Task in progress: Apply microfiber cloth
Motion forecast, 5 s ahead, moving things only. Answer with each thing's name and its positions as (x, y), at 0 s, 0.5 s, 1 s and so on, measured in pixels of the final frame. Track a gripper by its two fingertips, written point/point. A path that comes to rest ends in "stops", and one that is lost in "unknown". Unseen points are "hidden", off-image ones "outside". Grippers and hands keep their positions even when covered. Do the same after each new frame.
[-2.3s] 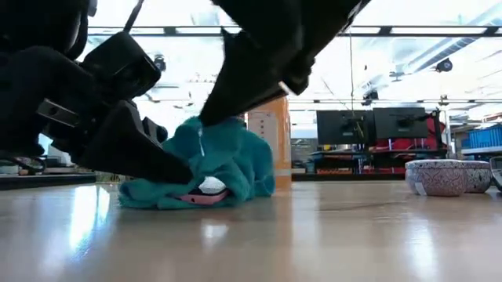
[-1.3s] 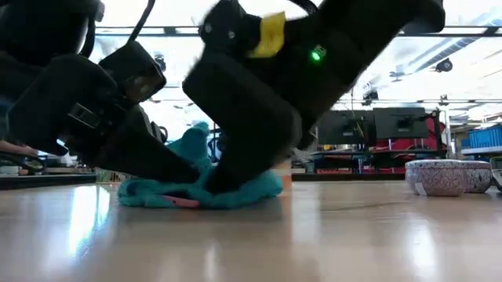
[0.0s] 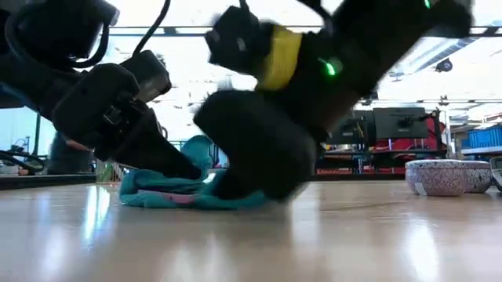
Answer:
teal microfiber cloth: (199, 182) (206, 177) (201, 186) (193, 184) (184, 183) (190, 184) (186, 184) (175, 183) (155, 179) (154, 179) (163, 184)
pink smartphone: (176, 193) (175, 192) (179, 196) (185, 195) (188, 193) (177, 189) (178, 189) (188, 190) (189, 186) (187, 186) (184, 185)
left gripper: (198, 175)/(200, 171) (198, 176)/(200, 172) (197, 176)/(199, 172) (184, 181)/(187, 175) (170, 183)/(173, 176) (186, 176)/(188, 172) (175, 178)/(178, 173) (147, 184)/(150, 178) (127, 177)/(129, 171) (125, 159)/(127, 154) (149, 169)/(151, 165)
right gripper: (214, 195)/(221, 192) (197, 158)/(204, 156) (167, 198)/(174, 193) (206, 198)/(211, 193) (198, 194)/(206, 190) (191, 191)/(198, 187) (189, 188)/(196, 184) (191, 186)/(198, 183) (179, 178)/(186, 175) stops

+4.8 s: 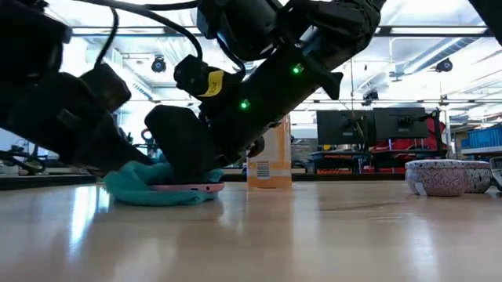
teal microfiber cloth: (161, 183) (166, 185) (174, 184) (179, 184) (182, 183) (183, 183) (184, 183) (183, 183) (180, 183) (178, 183) (173, 183)
pink smartphone: (187, 186) (181, 184) (157, 184) (165, 183) (174, 182) (185, 183) (195, 183) (197, 184) (194, 185) stops
left gripper: (151, 167)/(154, 163) (144, 172)/(147, 168) (162, 171)/(165, 167) (162, 170)/(164, 166) (161, 170)/(164, 166) (160, 171)/(163, 167) (159, 171)/(162, 167) (154, 172)/(157, 168) (145, 174)/(149, 170) (137, 176)/(142, 171) (134, 176)/(139, 170)
right gripper: (180, 176)/(187, 173) (175, 175)/(182, 172) (171, 173)/(178, 171) stops

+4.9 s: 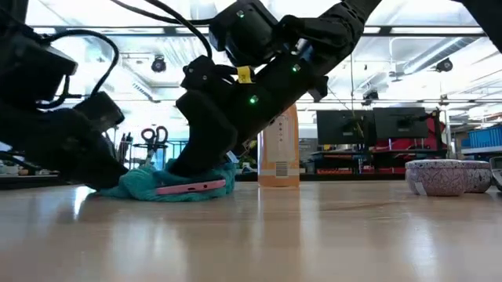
teal microfiber cloth: (171, 183) (180, 183) (184, 183) (201, 182) (187, 183) (168, 183) (164, 184) (164, 184) (163, 185) (148, 182) (140, 181)
pink smartphone: (191, 186) (191, 186) (178, 186) (176, 183) (178, 183) (187, 182) (178, 184) (163, 186) (151, 188) (166, 181) (173, 179)
left gripper: (125, 179)/(130, 173) (170, 164)/(174, 160) (199, 176)/(202, 172) (200, 176)/(203, 172) (194, 175)/(197, 172) (183, 175)/(186, 171) (171, 176)/(175, 172) (159, 178)/(163, 173) (149, 179)/(155, 174) (122, 178)/(127, 172) (105, 176)/(110, 170)
right gripper: (169, 172)/(177, 172) (171, 172)/(178, 172) (156, 171)/(163, 170) (230, 175)/(236, 172) (224, 171)/(230, 171) (201, 167)/(208, 169) (183, 167)/(189, 168) (166, 167)/(172, 167) (151, 168)/(158, 167) (164, 155)/(170, 155) (162, 151)/(169, 152)

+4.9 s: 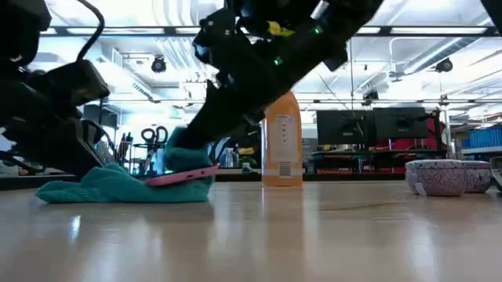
teal microfiber cloth: (136, 180) (150, 184) (147, 185) (160, 188) (186, 186) (194, 185) (197, 184) (206, 182) (144, 178) (120, 178) (120, 176)
pink smartphone: (178, 175) (158, 192) (159, 195) (159, 187) (166, 177) (181, 175) (196, 173) (206, 172) (191, 167) (184, 168) (183, 173)
left gripper: (100, 176)/(105, 170) (119, 175)/(125, 169) (118, 175)/(124, 168) (130, 174)/(136, 168) (131, 174)/(137, 168) (129, 176)/(136, 169) (128, 178)/(136, 170) (128, 179)/(136, 171) (83, 145)/(98, 136) (68, 138)/(87, 129) (84, 133)/(100, 125)
right gripper: (174, 144)/(180, 146) (124, 172)/(131, 173) (117, 178)/(124, 179) (135, 195)/(142, 195) (231, 194)/(237, 191) (266, 191)/(271, 187) (285, 188)/(290, 185) (307, 172)/(312, 170) (246, 119)/(261, 131) (186, 125)/(226, 140) (147, 173)/(213, 174)

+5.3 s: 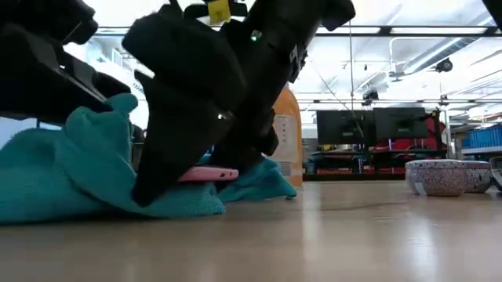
teal microfiber cloth: (118, 171) (124, 183) (125, 188) (106, 189) (93, 193) (80, 197) (72, 199) (72, 199) hidden hidden hidden
pink smartphone: (184, 174) (187, 159) (206, 119) (273, 160) (277, 172) (280, 183) (282, 190) stops
left gripper: (102, 115)/(113, 107) (38, 157)/(57, 144) (16, 194)/(36, 175) outside outside outside outside (9, 190)/(31, 175) outside outside (77, 21)/(78, 16)
right gripper: (141, 204)/(217, 187) (174, 186)/(220, 174) (227, 130)/(245, 132) (298, 168)/(291, 155) (323, 156)/(311, 140) (347, 144)/(331, 126) (376, 144)/(355, 120) (394, 142)/(367, 120) (387, 134)/(362, 112) (363, 92)/(353, 81) (368, 62)/(362, 58)

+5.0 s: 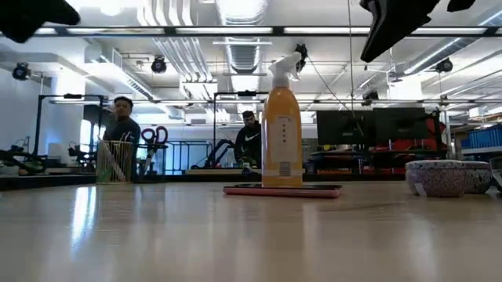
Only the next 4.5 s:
left gripper: (77, 21)/(78, 16) (144, 81)/(147, 77) (156, 107)/(158, 103) (136, 98)/(139, 93) (133, 82)/(134, 78) (134, 79)/(136, 74) (136, 83)/(138, 78) (138, 87)/(140, 83) (140, 93)/(141, 89) (140, 99)/(142, 94)
right gripper: (368, 62)/(362, 58) (364, 48)/(361, 44) (392, 53)/(390, 49) (415, 50)/(413, 45) (426, 47)/(424, 41) (417, 50)/(415, 44) (410, 60)/(407, 55) (404, 72)/(401, 67) (402, 77)/(399, 72) (402, 77)/(399, 72)

